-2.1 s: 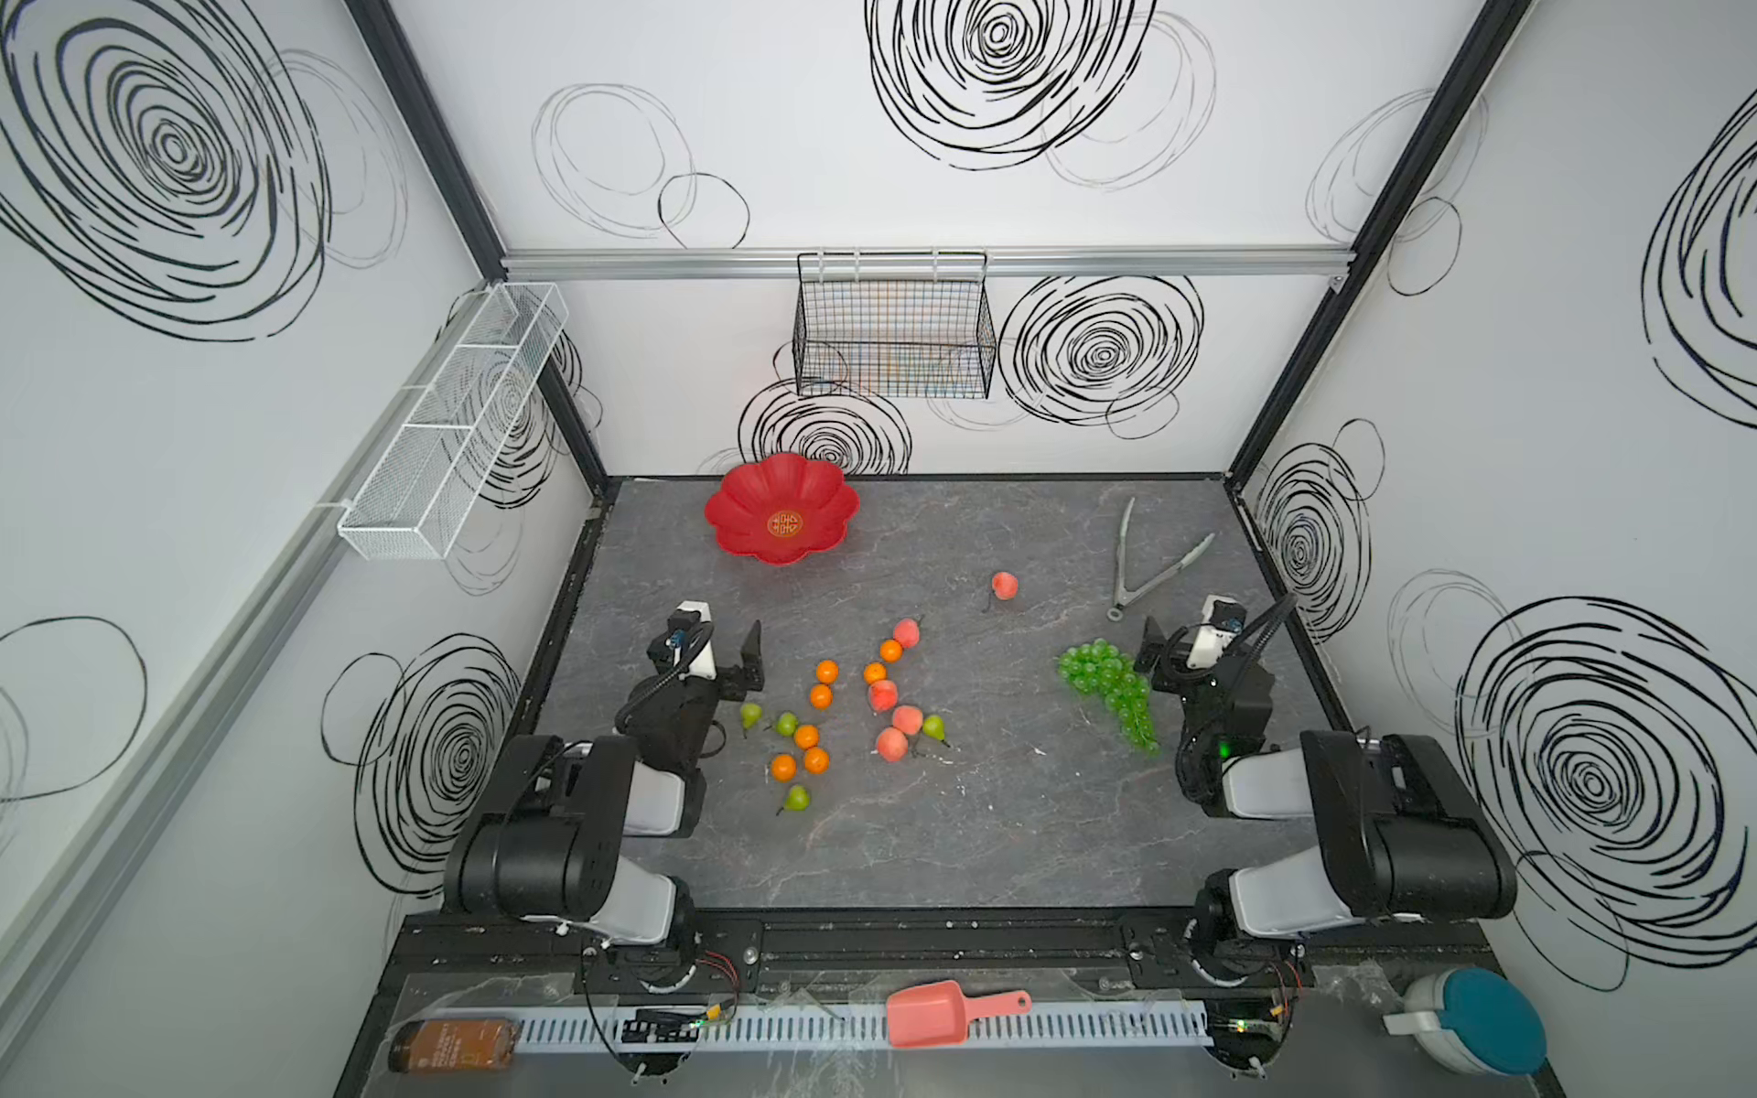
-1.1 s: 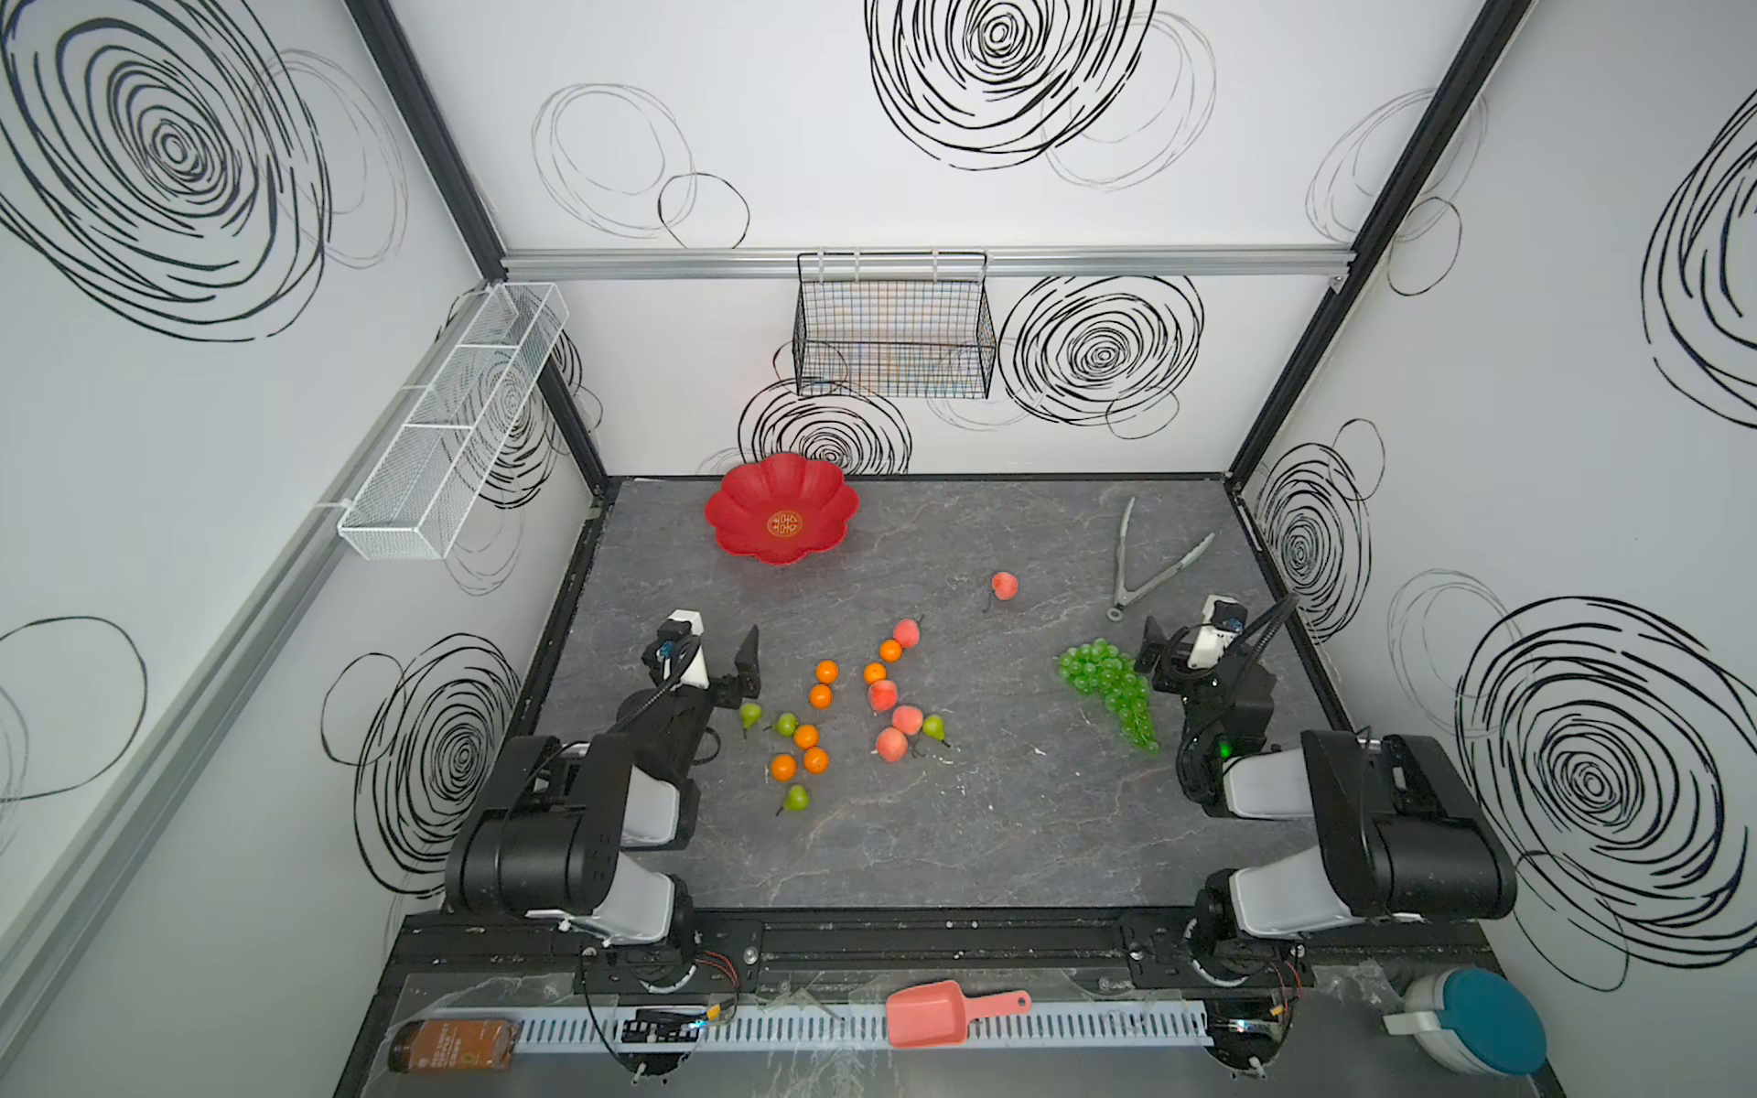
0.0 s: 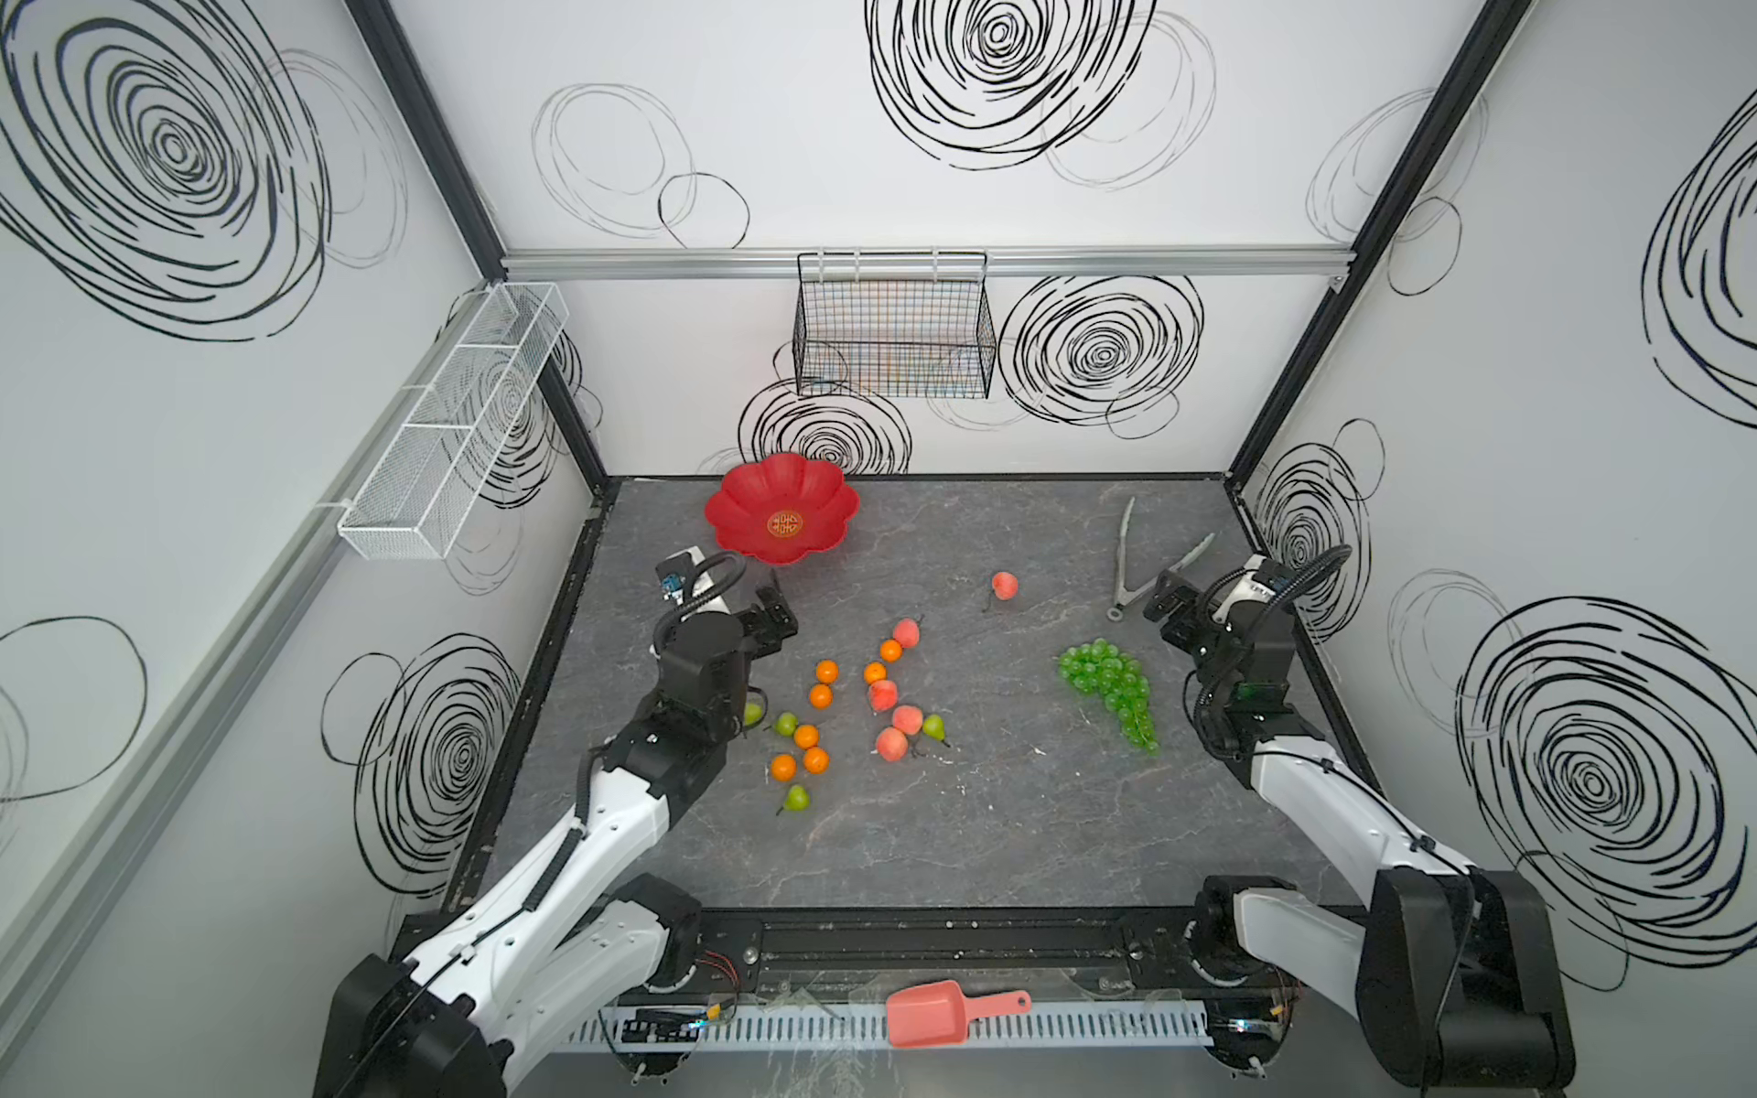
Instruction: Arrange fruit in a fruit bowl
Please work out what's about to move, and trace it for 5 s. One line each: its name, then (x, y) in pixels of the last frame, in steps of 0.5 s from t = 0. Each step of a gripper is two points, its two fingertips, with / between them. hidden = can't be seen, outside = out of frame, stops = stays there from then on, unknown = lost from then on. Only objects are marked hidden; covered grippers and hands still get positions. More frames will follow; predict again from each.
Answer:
red flower-shaped bowl: (782, 508) (782, 508) (782, 508) (782, 508) (782, 508) (782, 508) (781, 508) (778, 508) (800, 515) (856, 532) (897, 557)
left gripper: (730, 574)/(774, 571) (771, 609)/(788, 607) (738, 604)/(763, 618) (741, 580)/(768, 596) (738, 574)/(769, 590) (738, 574)/(769, 590) (736, 575)/(767, 591) (732, 578)/(765, 592) (748, 584)/(780, 597) (792, 595)/(823, 609) (827, 610)/(855, 624)
right gripper: (1161, 574)/(1197, 582) (1035, 571)/(1043, 593) (903, 579)/(920, 574) (857, 565)/(877, 553) (841, 548)/(861, 531) (832, 536)/(850, 522) (832, 534)/(846, 524) (837, 537)/(846, 528) (863, 543)/(869, 535) (922, 556)/(929, 548) (966, 578)/(971, 570)

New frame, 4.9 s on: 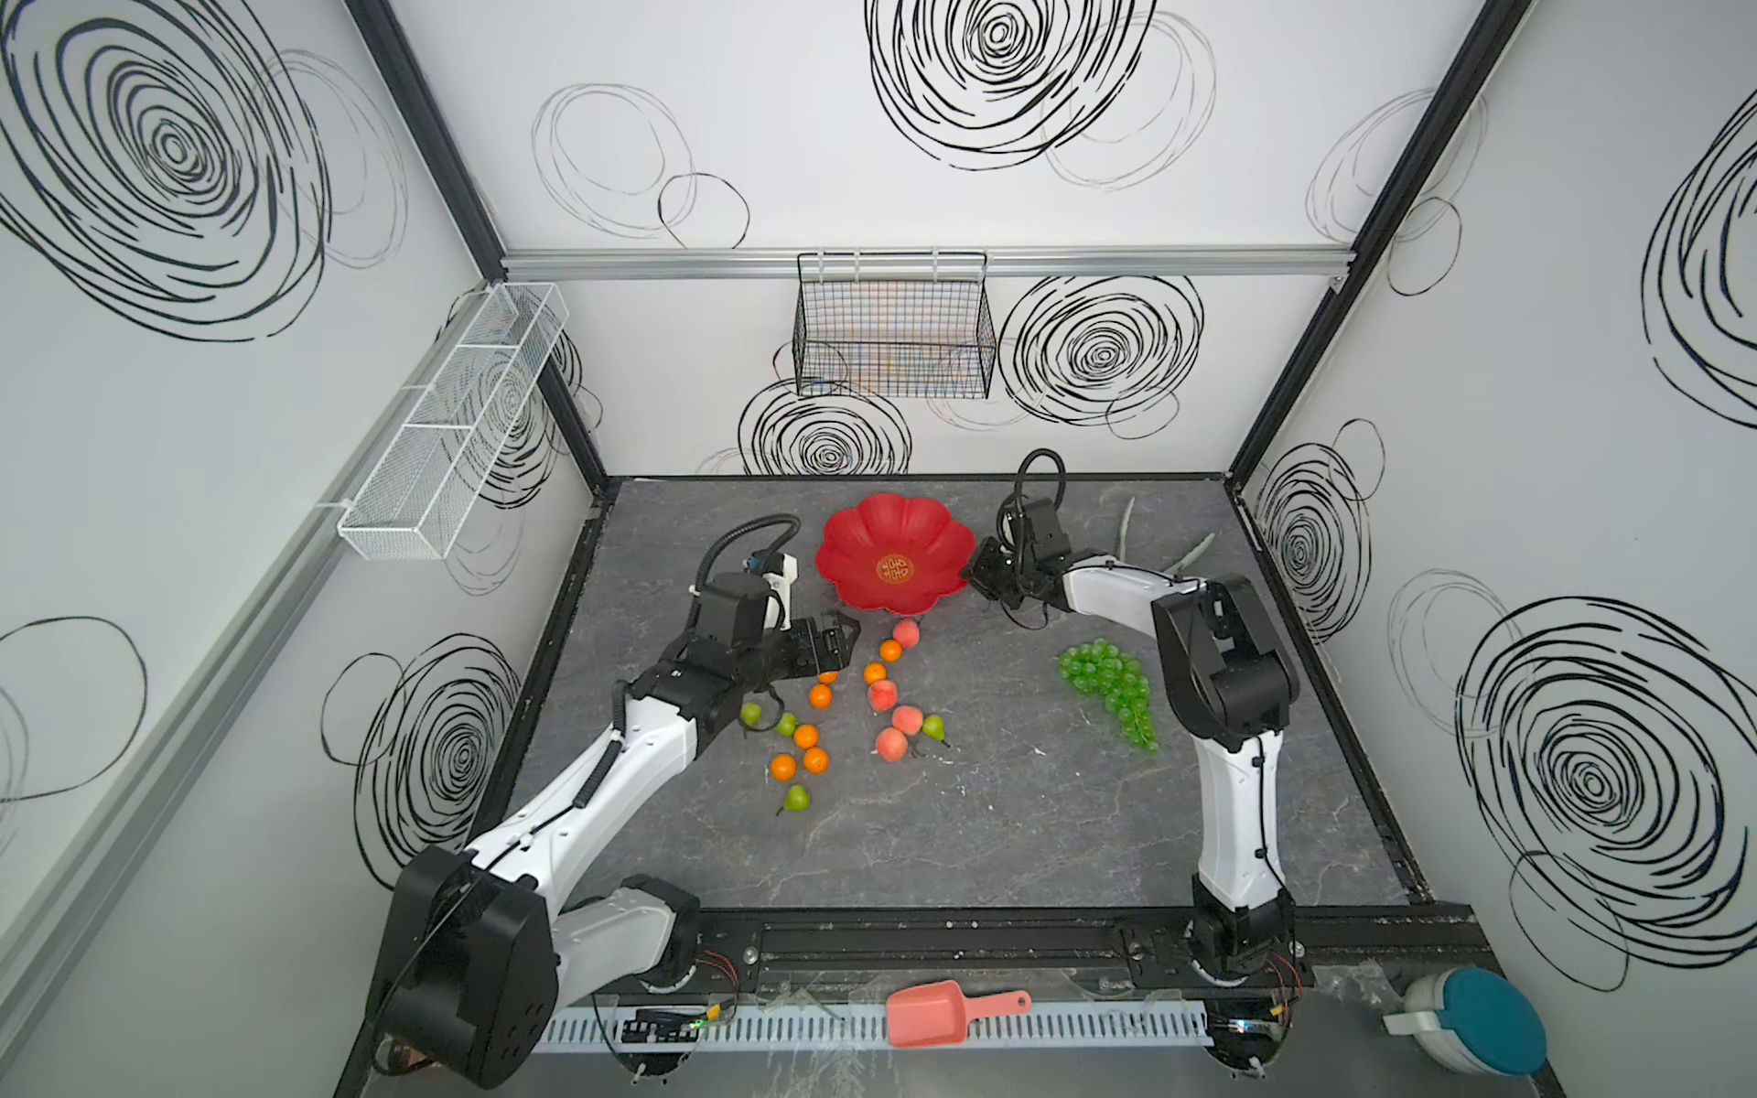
red flower-shaped bowl: (895, 552) (903, 576) (920, 601) (920, 593) (915, 581) stops
pink peach: (906, 634) (912, 653) (917, 678) (920, 681) (920, 681) (920, 681) (920, 681) hidden hidden hidden hidden
left gripper: (832, 612)/(859, 626) (810, 604)/(837, 618) (840, 623)/(868, 637) (848, 623)/(878, 640) (851, 619)/(878, 635) (862, 626)/(889, 643) (914, 686)/(936, 700) (975, 719)/(1002, 736) (983, 708)/(1016, 725) (973, 700)/(1006, 717) (957, 705)/(989, 721)
right gripper: (964, 574)/(969, 565) (975, 596)/(980, 587) (991, 618)/(997, 609) (991, 609)/(997, 601) (984, 600)/(994, 585) (994, 583)/(1011, 564) (1051, 620)/(1065, 598) (1087, 640)/(1101, 618) (1071, 642)/(1087, 626) (1047, 646)/(1068, 640) (1027, 661)/(1052, 659)

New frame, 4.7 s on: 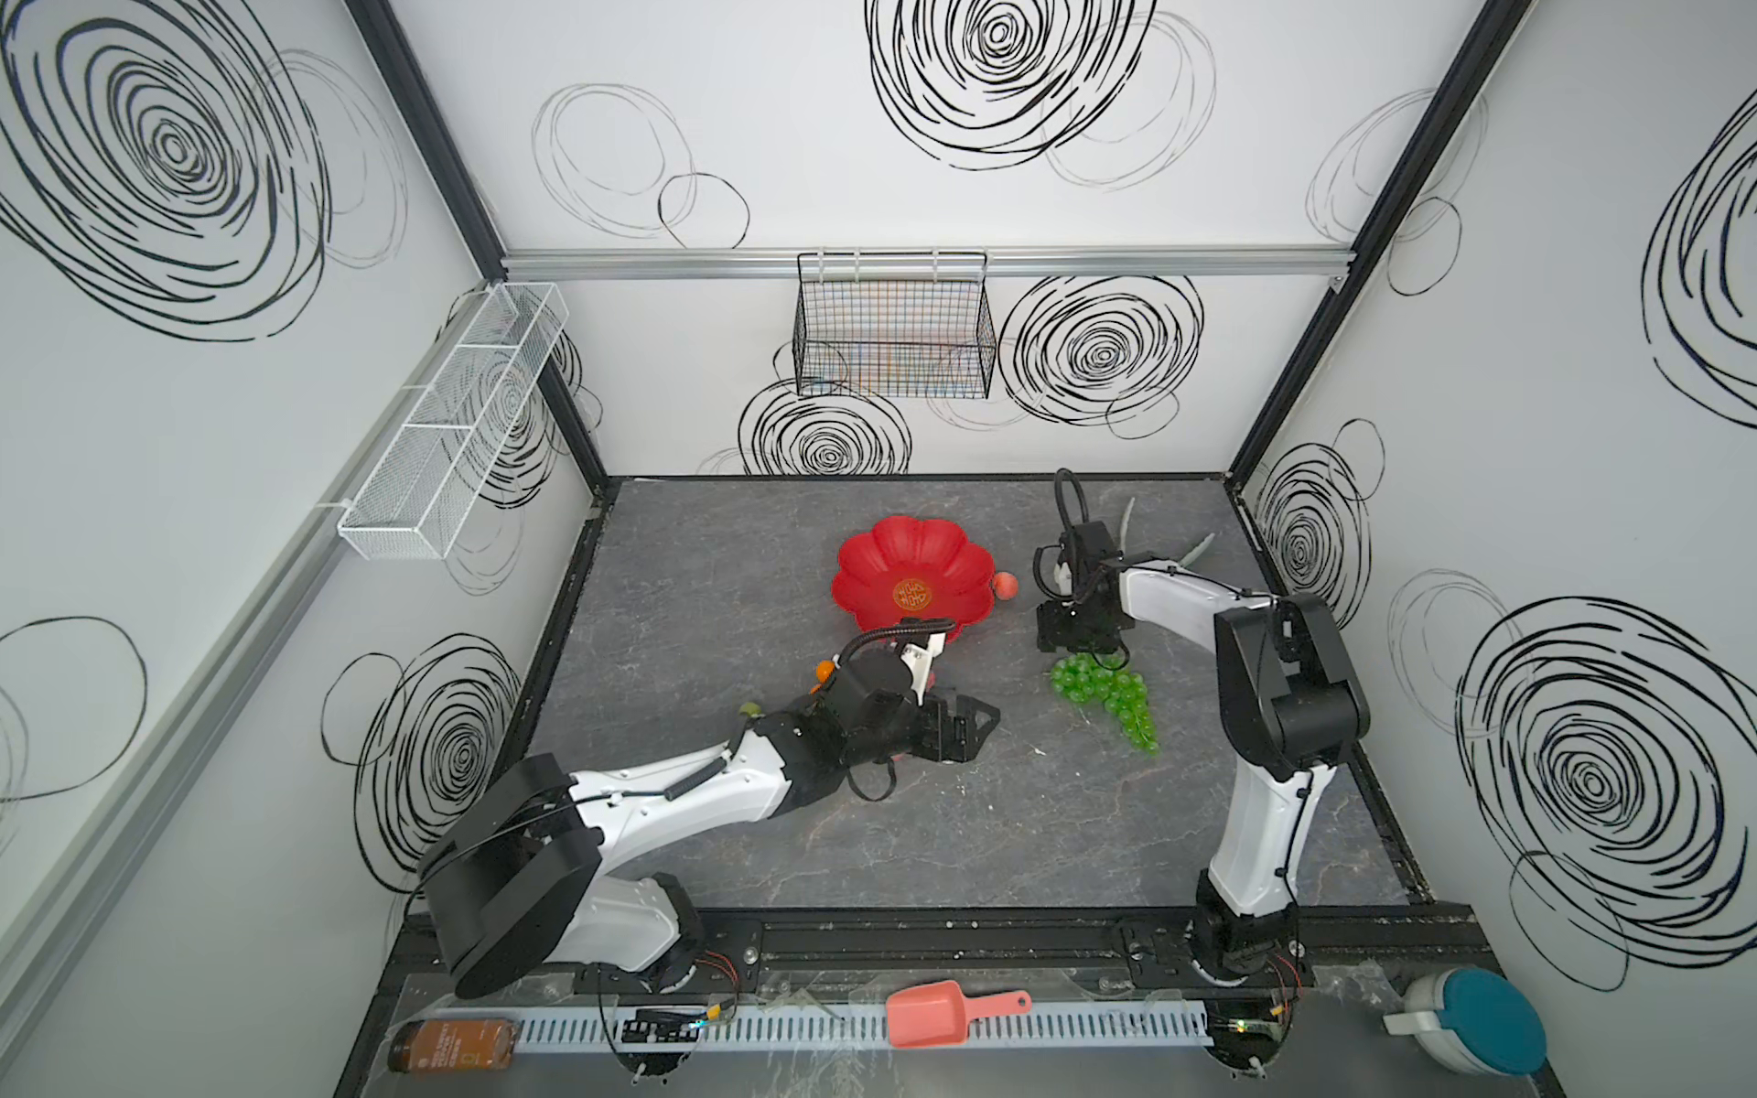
left gripper: (969, 697)/(1002, 714) (949, 711)/(980, 726) (923, 716)/(951, 730) (892, 703)/(918, 716) (874, 687)/(902, 698) (868, 679)/(898, 690) (865, 675)/(895, 686) (865, 675)/(895, 686) (865, 675)/(895, 686) (868, 662)/(898, 671) (903, 656)/(933, 666)
right gripper: (1038, 648)/(1060, 645) (1021, 670)/(1048, 669) (1011, 696)/(1043, 691) (1015, 710)/(1047, 696) (1022, 721)/(1050, 698) (1029, 746)/(1053, 719) (1036, 752)/(1060, 725) (1043, 753)/(1072, 735) (1047, 749)/(1079, 741) (1070, 728)/(1095, 725) (1080, 674)/(1098, 674)

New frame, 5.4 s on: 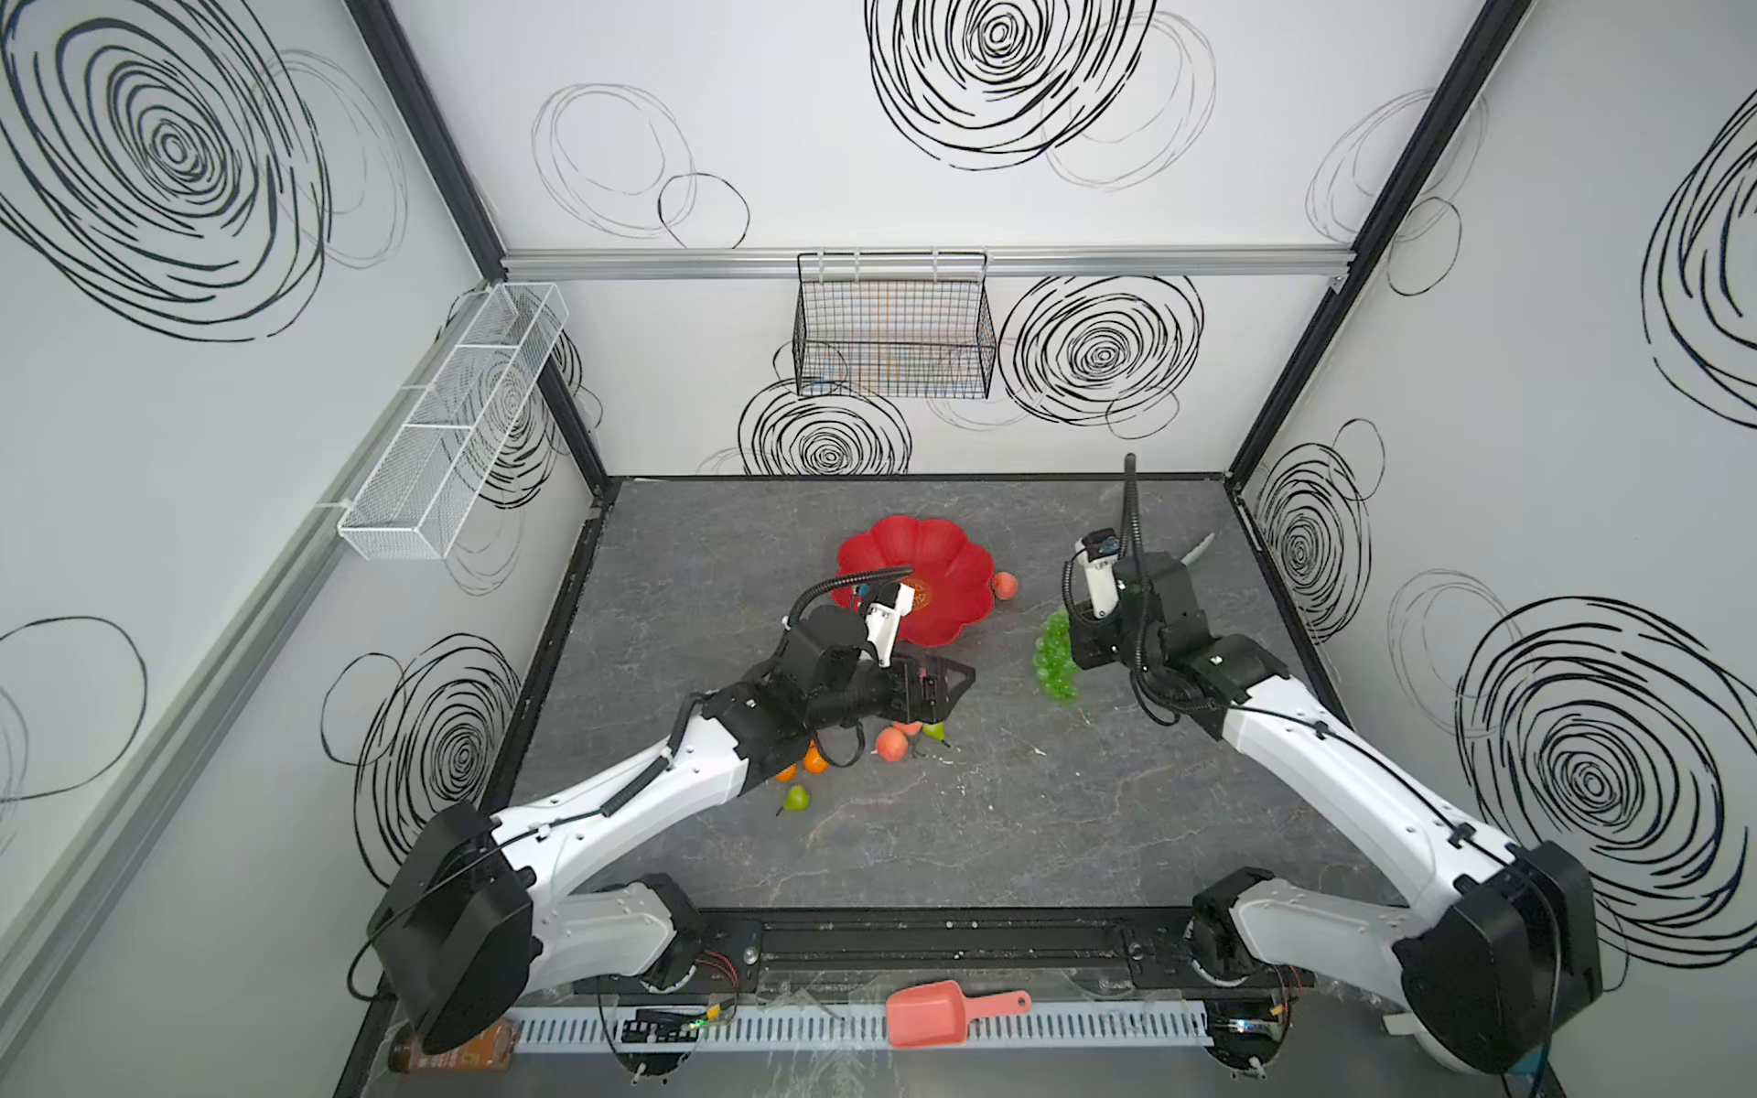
green grape bunch: (1060, 653) (1062, 607) (1015, 573) (942, 568) (914, 576) (916, 574) (923, 562) stops
left gripper: (947, 659)/(977, 673) (940, 618)/(972, 630) (899, 570)/(932, 582) (851, 557)/(883, 568) (845, 566)/(878, 578) (860, 568)/(893, 581) (865, 565)/(898, 579) (871, 567)/(901, 580) (886, 586)/(916, 598) (906, 603)/(934, 614) (926, 620)/(953, 631)
right gripper: (1073, 620)/(1087, 620) (1087, 568)/(1098, 570) (1038, 529)/(1049, 532) (950, 528)/(961, 530) (915, 544)/(926, 544) (928, 535)/(939, 535) (927, 523)/(942, 523) (926, 518)/(948, 517) (941, 525)/(963, 523) (958, 542)/(979, 535) (974, 562)/(994, 547)

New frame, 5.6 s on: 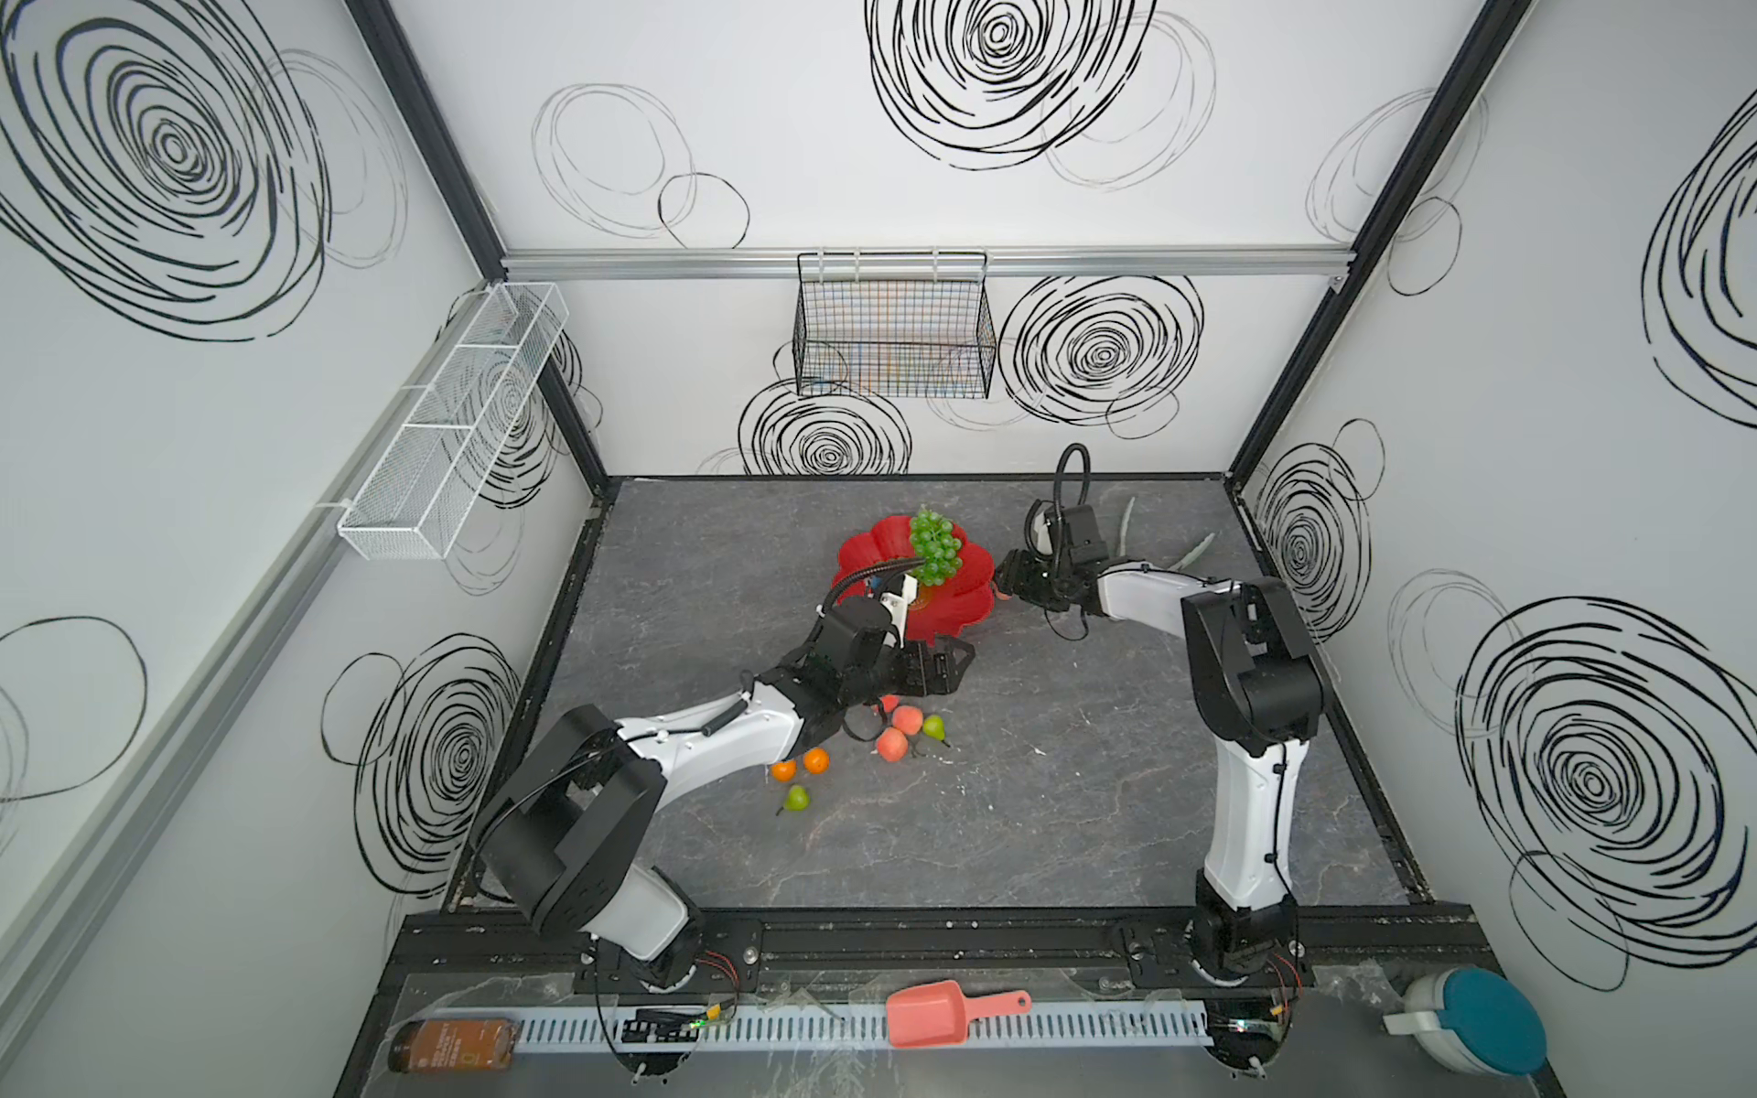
pink peach: (1005, 585) (1005, 586) (1010, 591) (1019, 596) hidden hidden hidden (947, 601) hidden (947, 601) (947, 601)
left gripper: (950, 640)/(975, 651) (948, 636)/(975, 647) (945, 632)/(972, 643) (922, 623)/(950, 634) (873, 607)/(901, 620) (851, 600)/(878, 612) (848, 601)/(876, 613) (845, 606)/(872, 619) (843, 653)/(870, 664) (825, 702)/(853, 713) (804, 702)/(835, 716)
right gripper: (994, 585)/(1013, 563) (994, 586)/(1013, 568) (998, 589)/(1017, 574) (989, 588)/(1008, 577) (949, 584)/(968, 573) (928, 592)/(951, 582) (924, 602)/(952, 594) (929, 597)/(961, 588) (937, 617)/(964, 602) (899, 718)/(906, 684) (882, 758)/(887, 719)

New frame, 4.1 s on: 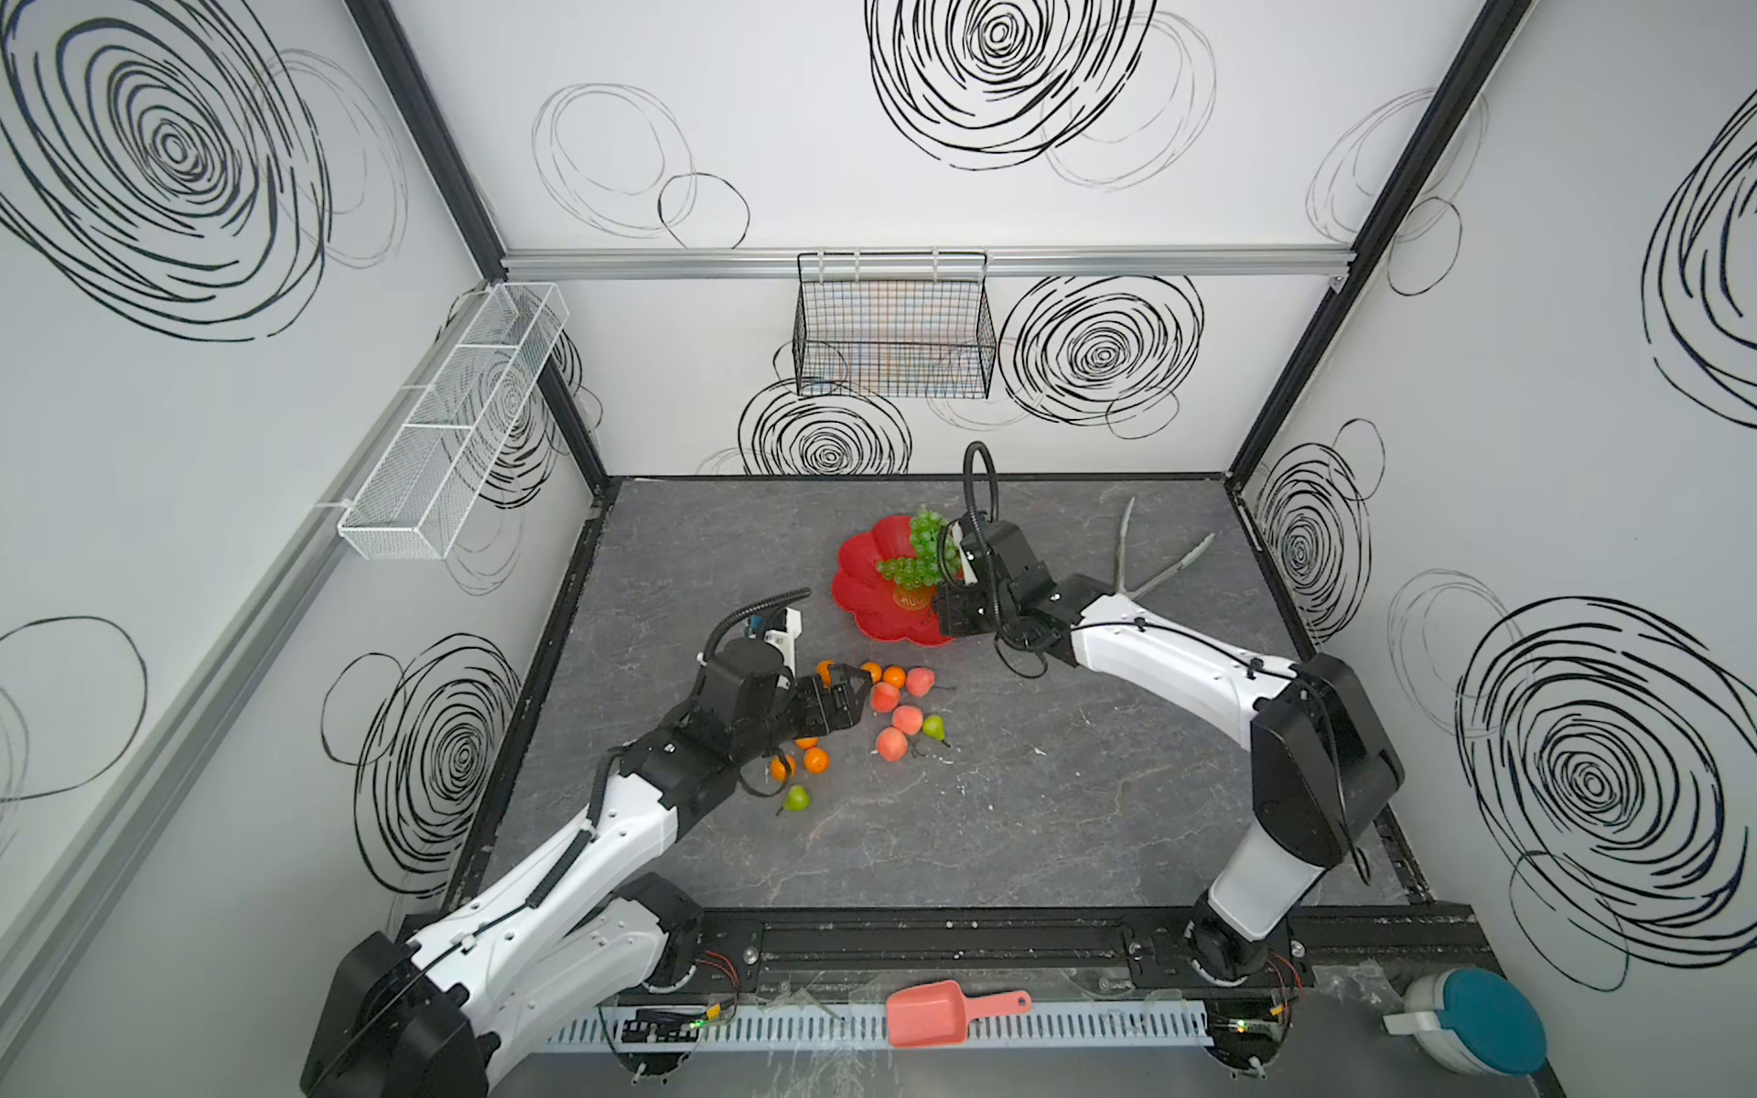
left gripper: (843, 664)/(870, 675) (821, 711)/(848, 722) (799, 700)/(831, 714) (782, 692)/(818, 708) (786, 693)/(821, 709) (803, 700)/(837, 714) (835, 675)/(866, 688) (853, 635)/(883, 650) (844, 611)/(876, 627) (835, 601)/(868, 618) (833, 600)/(866, 617)
right gripper: (939, 623)/(964, 607) (889, 741)/(892, 703) (880, 762)/(886, 723) (874, 778)/(882, 739) (876, 772)/(884, 739) (878, 762)/(886, 731) (908, 710)/(918, 685) (920, 650)/(934, 633) (903, 622)/(924, 611) stops

